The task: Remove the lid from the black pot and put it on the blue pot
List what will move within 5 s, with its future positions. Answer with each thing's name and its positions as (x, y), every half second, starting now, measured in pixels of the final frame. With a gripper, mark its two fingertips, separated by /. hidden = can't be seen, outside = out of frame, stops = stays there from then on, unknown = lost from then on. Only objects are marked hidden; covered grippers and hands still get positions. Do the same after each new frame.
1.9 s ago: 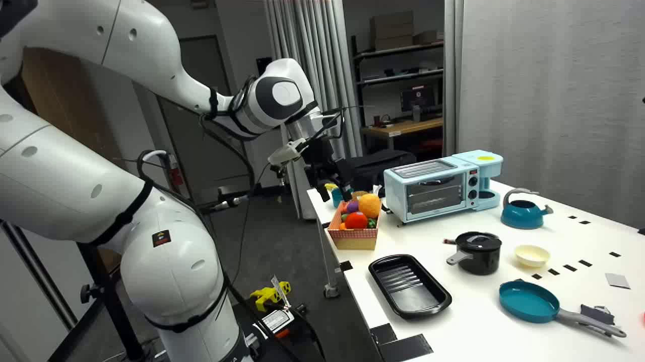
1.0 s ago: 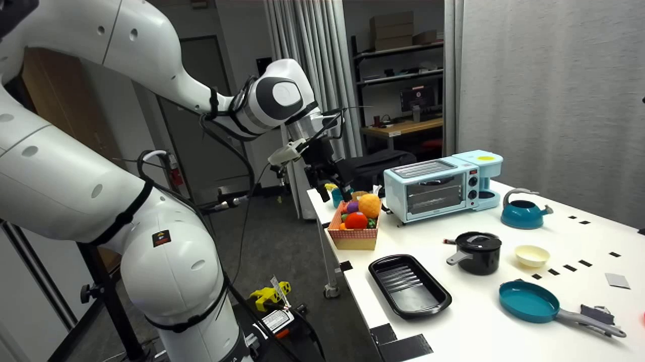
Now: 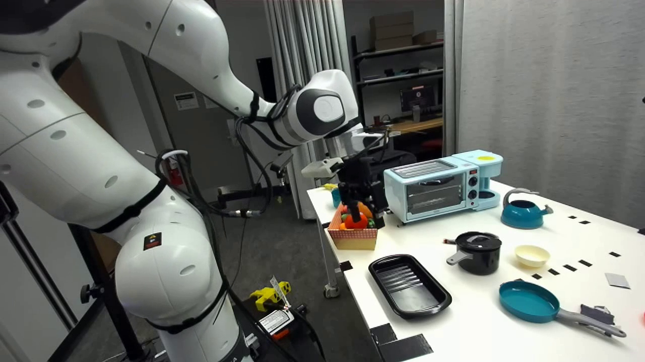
gripper: (380, 225)/(358, 220) (418, 241)/(395, 231) (430, 244)/(407, 232) (430, 245)/(407, 233) (445, 250)/(422, 237) (466, 247)/(444, 235) (477, 238)/(456, 227) (477, 239)/(456, 228) (478, 241)/(457, 230) (484, 242)/(463, 231) (483, 235)/(462, 226)

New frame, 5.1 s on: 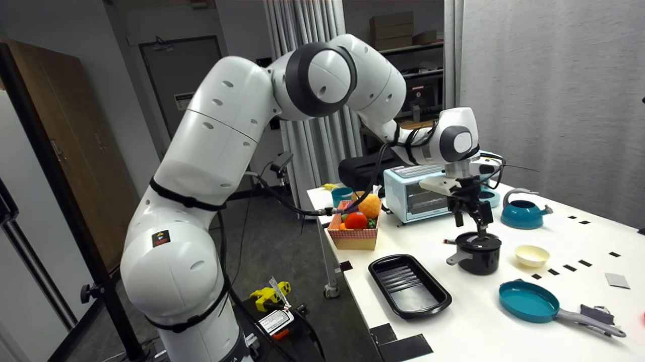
glass pot lid with black knob: (479, 240) (481, 240) (488, 240) (488, 240) (488, 241) (489, 242) (484, 236) (478, 231) (475, 228) (483, 237) (474, 239)
black pot with grey handle: (477, 254) (479, 254) (484, 254) (485, 254) (485, 255) (488, 255) (483, 249) (477, 243) (474, 240) (483, 250) (473, 252)
gripper: (482, 236)/(462, 226) (481, 246)/(461, 236) (492, 247)/(471, 238) (494, 244)/(472, 234) (494, 243)/(475, 235) (488, 247)/(482, 244) (491, 246)/(487, 245) (497, 231)/(493, 229) (469, 232)/(466, 230) (482, 242)/(478, 240) (469, 243)/(466, 241)

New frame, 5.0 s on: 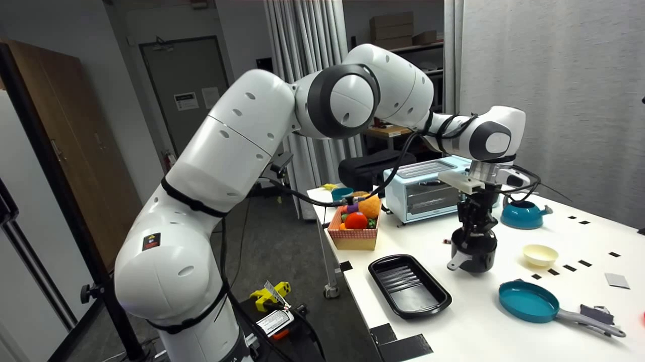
glass pot lid with black knob: (474, 239) (479, 238) (476, 233) (479, 228) (476, 231) (471, 235) (481, 239) (503, 247) (523, 273) (540, 304) (542, 289)
black pot with grey handle: (473, 252) (477, 251) (475, 246) (478, 241) (472, 244) (463, 250) stops
gripper: (469, 243)/(466, 241) (475, 243)/(472, 240) (472, 237)/(469, 235) (482, 231)/(478, 229) (473, 234)/(470, 232) (467, 238)/(463, 235) (473, 237)/(469, 234) (495, 243)/(491, 241) (521, 276)/(519, 272) (529, 303)/(528, 299) (532, 289)/(531, 285)

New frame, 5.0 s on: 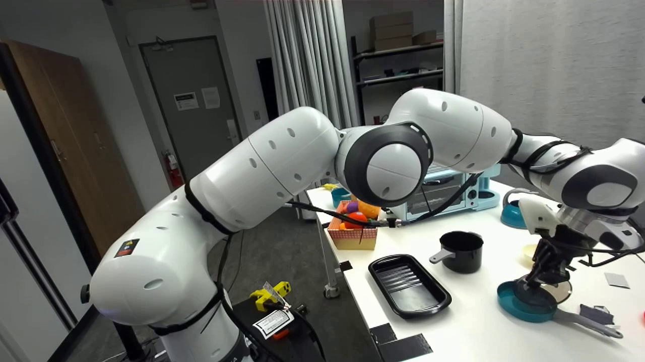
glass pot lid with black knob: (542, 289) (522, 278) (518, 280) stops
teal pan with grey handle: (544, 306) (534, 293) stops
gripper: (532, 289)/(531, 285) (514, 277)/(514, 274) (510, 277)/(510, 273) (504, 285)/(503, 273) (523, 267)/(519, 245) (537, 208)/(522, 190) (508, 176)/(489, 162) (494, 170)/(474, 158) (500, 173)/(476, 161) (493, 178)/(467, 165) (491, 180)/(465, 167)

